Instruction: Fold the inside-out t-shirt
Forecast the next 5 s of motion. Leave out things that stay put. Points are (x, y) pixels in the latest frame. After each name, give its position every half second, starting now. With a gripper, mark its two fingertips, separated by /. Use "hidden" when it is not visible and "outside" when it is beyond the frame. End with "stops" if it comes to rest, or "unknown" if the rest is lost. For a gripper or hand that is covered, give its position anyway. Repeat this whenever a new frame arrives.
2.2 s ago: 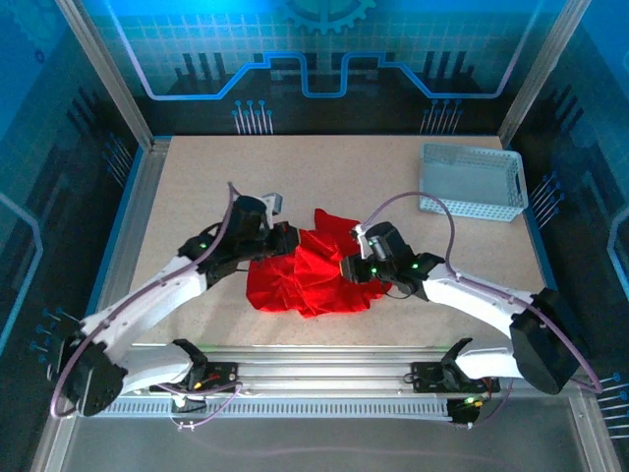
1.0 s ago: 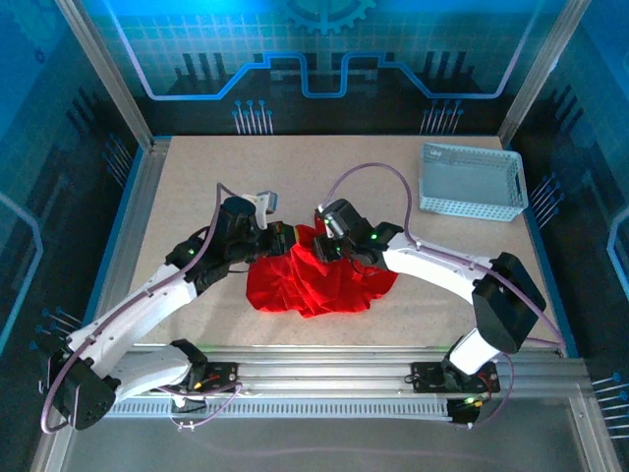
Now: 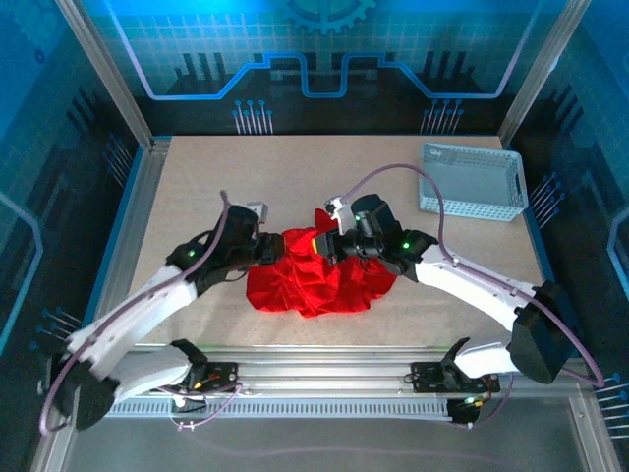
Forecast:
robot's left gripper: (269, 244)/(281, 243) (289, 255)/(301, 256) (291, 253)/(306, 255) (301, 250)/(301, 251) (292, 255)/(293, 255) (295, 257)/(295, 257) (296, 257)/(296, 257) (296, 255)/(297, 255) (288, 252)/(292, 252) (282, 251)/(294, 251) (289, 257)/(305, 258)
robot's right gripper: (315, 242)/(315, 242) (312, 243)/(312, 243) (311, 244)/(311, 244) (314, 243)/(314, 243) (320, 233)/(330, 230) (316, 250)/(326, 240) (316, 258)/(326, 249) (321, 257)/(321, 256) (325, 258)/(326, 258) stops

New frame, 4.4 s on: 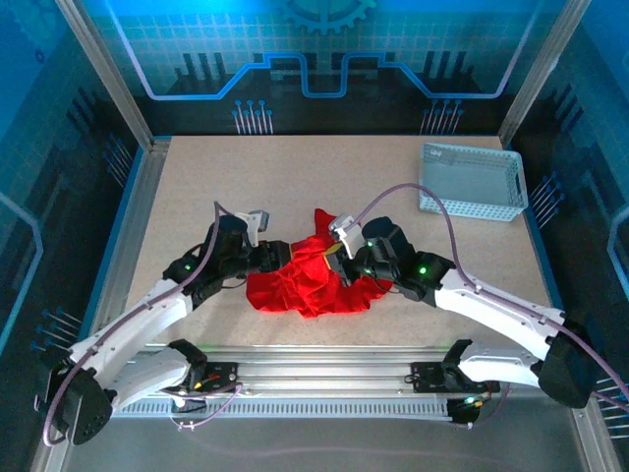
robot's left gripper: (279, 251)/(290, 250) (289, 259)/(305, 261) (300, 257)/(309, 258) (304, 257)/(305, 257) (288, 249)/(289, 249) (295, 257)/(295, 257) (299, 261)/(299, 261) (300, 263)/(300, 263) (296, 275)/(306, 279) (297, 270)/(309, 274) (301, 261)/(314, 263)
robot's right gripper: (327, 254)/(327, 254) (325, 253)/(325, 253) (325, 253)/(326, 253) (329, 248)/(330, 248) (337, 247)/(338, 247) (329, 255)/(339, 246) (306, 259)/(316, 247) (311, 245)/(312, 245) stops

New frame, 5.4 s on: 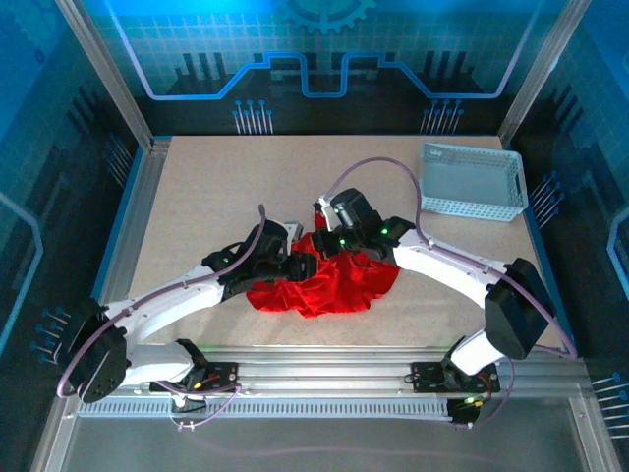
red t-shirt: (322, 268) (322, 268) (322, 268) (322, 268) (323, 269) (323, 269) (324, 269) (324, 269) (331, 266) (344, 266) (344, 266)
robot's left gripper: (304, 265)/(316, 265) (300, 268)/(315, 268) (306, 267)/(315, 267) (311, 265)/(311, 265) (304, 256)/(305, 256) (277, 268)/(277, 268) (271, 274)/(271, 274) (267, 280)/(267, 280) (274, 298)/(274, 298) (273, 301)/(282, 300) (228, 278)/(239, 270)
robot's right gripper: (315, 240)/(315, 240) (315, 239)/(316, 239) (315, 239)/(315, 239) (316, 238)/(317, 238) (308, 224)/(318, 222) (350, 245)/(366, 244) (357, 253)/(374, 255) (364, 254)/(365, 254) (405, 238)/(405, 238) (418, 230)/(434, 232) (317, 260)/(329, 245)

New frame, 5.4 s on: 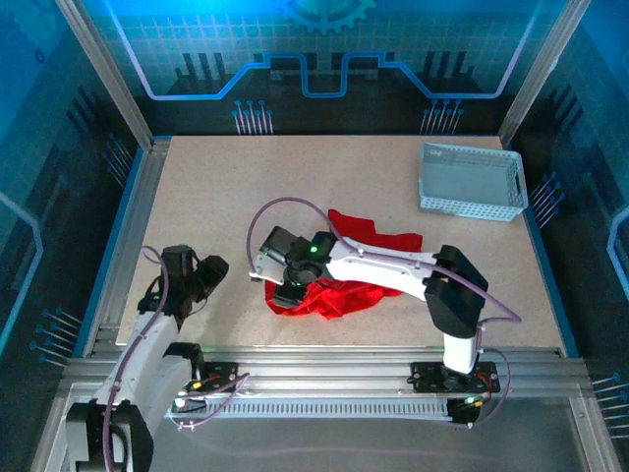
robot's left gripper: (214, 276)/(223, 265) (215, 277)/(224, 266) (217, 277)/(226, 265) (220, 279)/(229, 267) (248, 288)/(260, 277) (267, 288)/(277, 277) (273, 289)/(280, 281) (258, 271)/(273, 264) (276, 256)/(291, 264) (283, 260)/(300, 273) (291, 266)/(292, 266)
robot's right gripper: (282, 298)/(286, 281) (288, 306)/(290, 292) (296, 297)/(296, 292) (294, 287)/(294, 286) (297, 271)/(298, 271) (296, 271)/(296, 270) (296, 269)/(296, 268) (301, 269)/(301, 269) (311, 260)/(312, 259) stops

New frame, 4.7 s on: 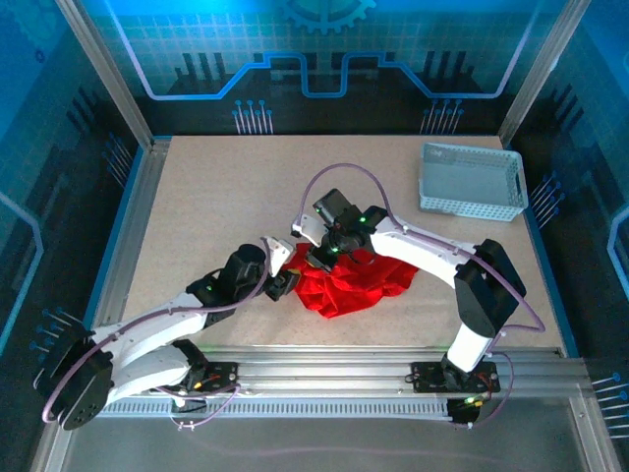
red t-shirt: (350, 265) (351, 265) (351, 264) (345, 245) (330, 200) (340, 223) (351, 246) stops
robot's left gripper: (285, 262)/(297, 272) (291, 266)/(291, 266) (291, 265)/(291, 266) (271, 246)/(271, 246) (196, 140)/(196, 140) (221, 181)/(221, 181) (198, 269)/(209, 256) (302, 208)/(323, 207) (330, 223)/(350, 230) (325, 226)/(344, 234) (322, 222)/(334, 228)
robot's right gripper: (309, 259)/(310, 258) (312, 258)/(312, 257) (315, 253)/(315, 253) (350, 205)/(350, 205) (486, 93)/(486, 93) (495, 105)/(496, 105) (468, 242)/(468, 242) (464, 267)/(465, 267) (460, 269)/(461, 269) stops

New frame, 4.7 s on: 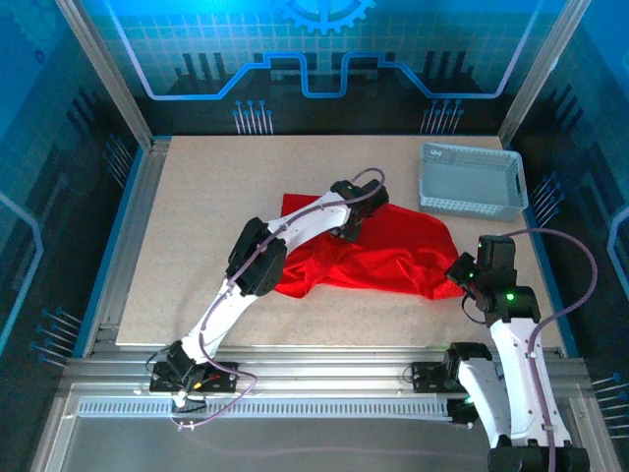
red t-shirt: (353, 248) (353, 247) (360, 223) (367, 199) (374, 175) (345, 193) (323, 152) (318, 81) (320, 178) (311, 236) (312, 240)
robot's left gripper: (326, 226)/(341, 233) (318, 219)/(329, 224) (319, 216)/(319, 216) (245, 170)/(245, 169) (194, 117)/(194, 116) (192, 104)/(192, 103) (206, 76)/(206, 75) (152, 32)/(152, 31) (207, 198)/(207, 198) (214, 286)/(216, 278) (163, 267)/(173, 244)
robot's right gripper: (459, 266)/(460, 267) (457, 266)/(457, 267) (455, 265)/(455, 266) (499, 203)/(499, 204) (589, 91)/(590, 91) (580, 34)/(581, 34) (477, 11)/(478, 11) outside (424, 169)/(425, 169) (430, 274)/(431, 274) (442, 247)/(458, 255)

